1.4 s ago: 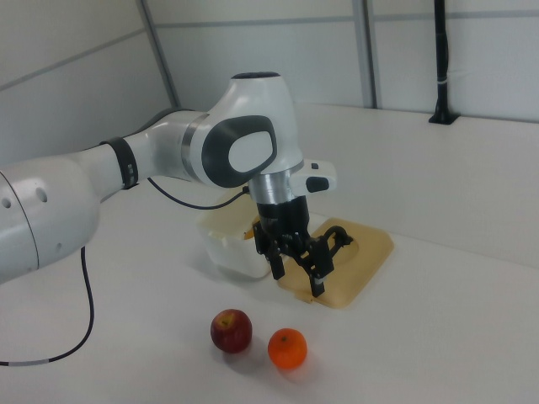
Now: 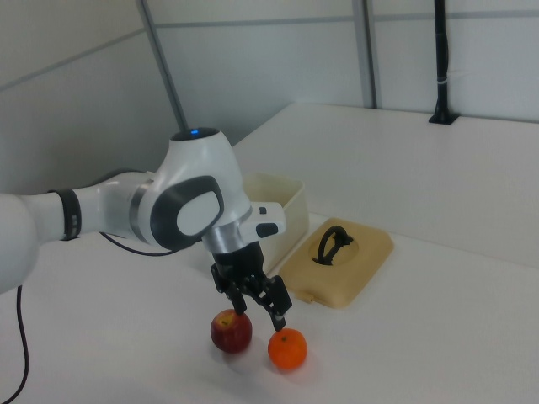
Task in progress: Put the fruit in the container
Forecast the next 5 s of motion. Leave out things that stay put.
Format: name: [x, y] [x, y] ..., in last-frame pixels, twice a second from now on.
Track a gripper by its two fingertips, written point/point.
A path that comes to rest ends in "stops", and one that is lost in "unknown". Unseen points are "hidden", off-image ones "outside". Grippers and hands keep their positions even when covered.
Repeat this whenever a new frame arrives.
orange: [287, 348] [287, 348] [286, 328] [283, 291] [281, 255] hidden hidden hidden hidden hidden hidden
gripper: [280, 326]/[244, 312] [303, 343]/[268, 329] [301, 353]/[267, 340] [303, 348]/[275, 337] [301, 268]/[273, 256] [262, 222]/[236, 211] [254, 223]/[229, 211] [243, 215]/[213, 202] [233, 275]/[199, 265] [239, 321]/[204, 313] [249, 334]/[214, 329]

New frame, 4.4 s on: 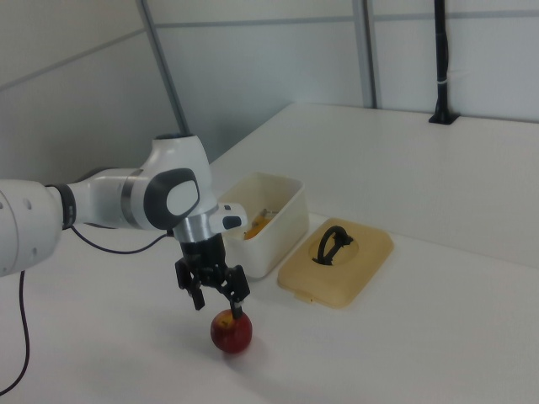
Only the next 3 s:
red apple: [231, 331] [234, 332] [234, 329] [239, 276] [244, 223] [261, 211] [280, 211]
gripper: [238, 316]/[203, 308] [248, 333]/[213, 328] [249, 334]/[217, 330] [254, 282]/[223, 277] [263, 220]/[234, 211] [247, 218]/[217, 207] [247, 227]/[216, 217]

